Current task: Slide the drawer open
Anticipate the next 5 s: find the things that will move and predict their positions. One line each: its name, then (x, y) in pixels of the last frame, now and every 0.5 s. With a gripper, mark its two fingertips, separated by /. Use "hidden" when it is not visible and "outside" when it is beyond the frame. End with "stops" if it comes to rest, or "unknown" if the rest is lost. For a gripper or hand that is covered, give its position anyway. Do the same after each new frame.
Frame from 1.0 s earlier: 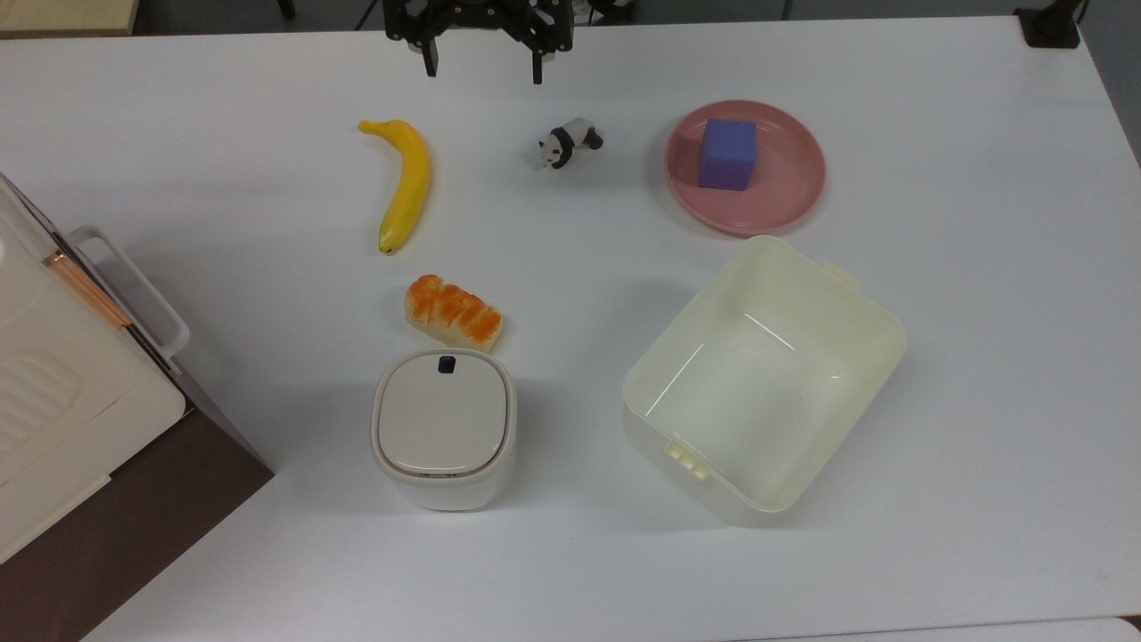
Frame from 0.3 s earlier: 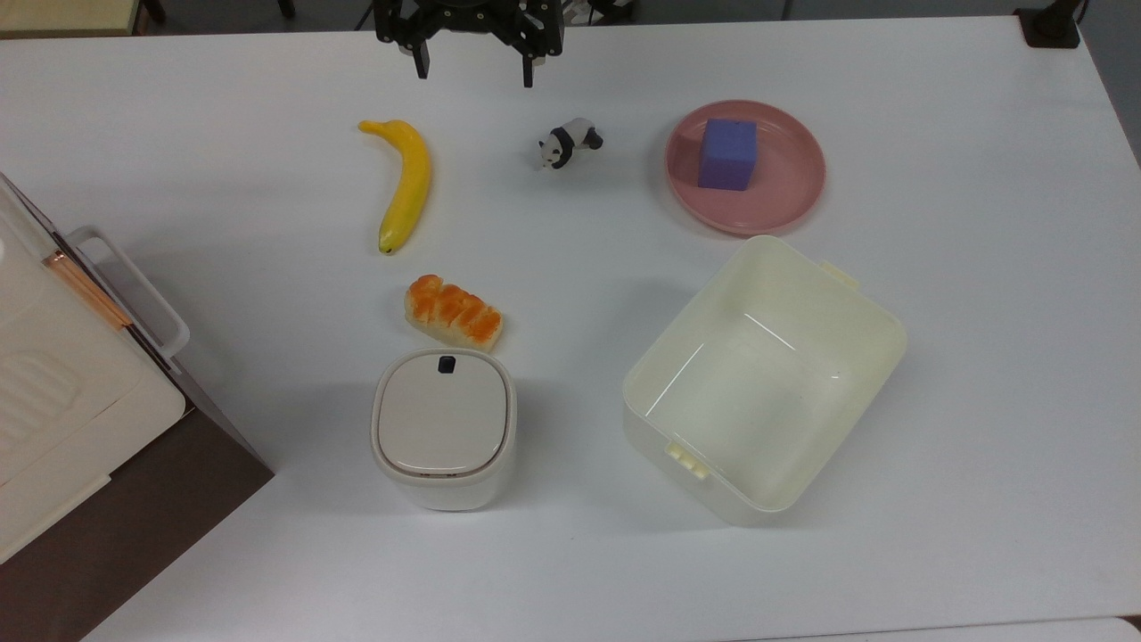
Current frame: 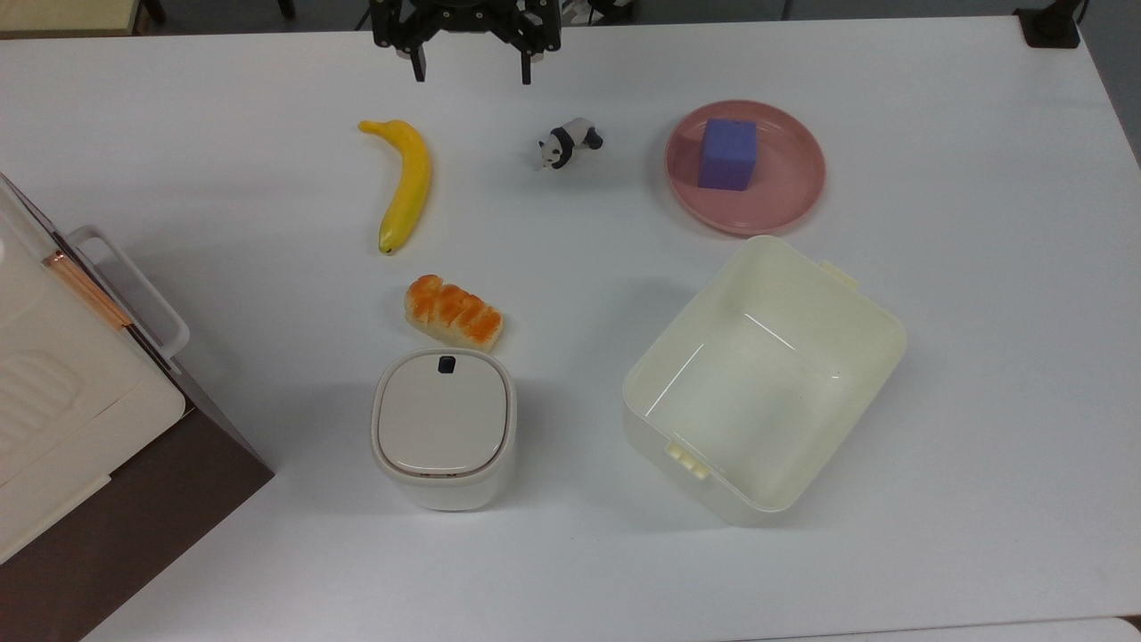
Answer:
gripper: (424, 75)/(521, 77) (360, 87)/(455, 63) (261, 184)/(354, 157) (191, 241)/(285, 214) (138, 272)/(223, 251) (141, 287)/(207, 269) (115, 289)/(184, 272) (117, 290)/(168, 277) (120, 293)/(168, 278) (140, 292)/(156, 287) (142, 292)/(155, 288)

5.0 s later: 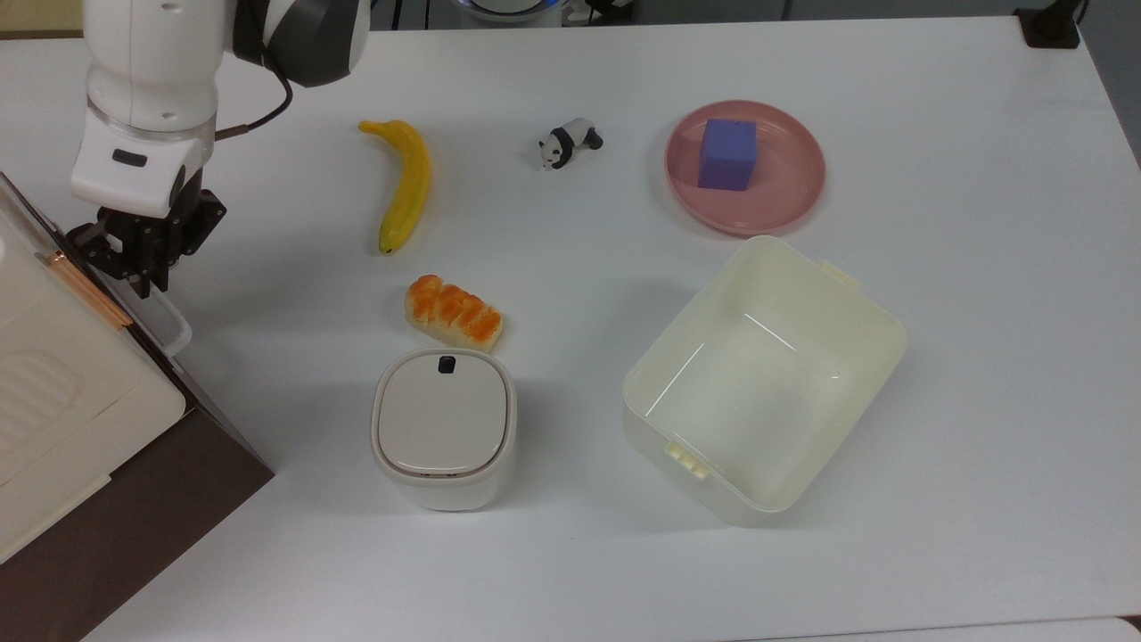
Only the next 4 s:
brown wooden drawer with white handle: (66, 346) (78, 337) (108, 315) (127, 299) (140, 289) (150, 284) stops
gripper: (142, 292)/(155, 288) (152, 285)/(164, 281) (186, 261)/(197, 257) (204, 249)/(215, 245) (217, 242)/(227, 238) (228, 241)/(251, 232) (277, 222)/(349, 196) (366, 170)/(457, 157) (397, 104)/(493, 112)

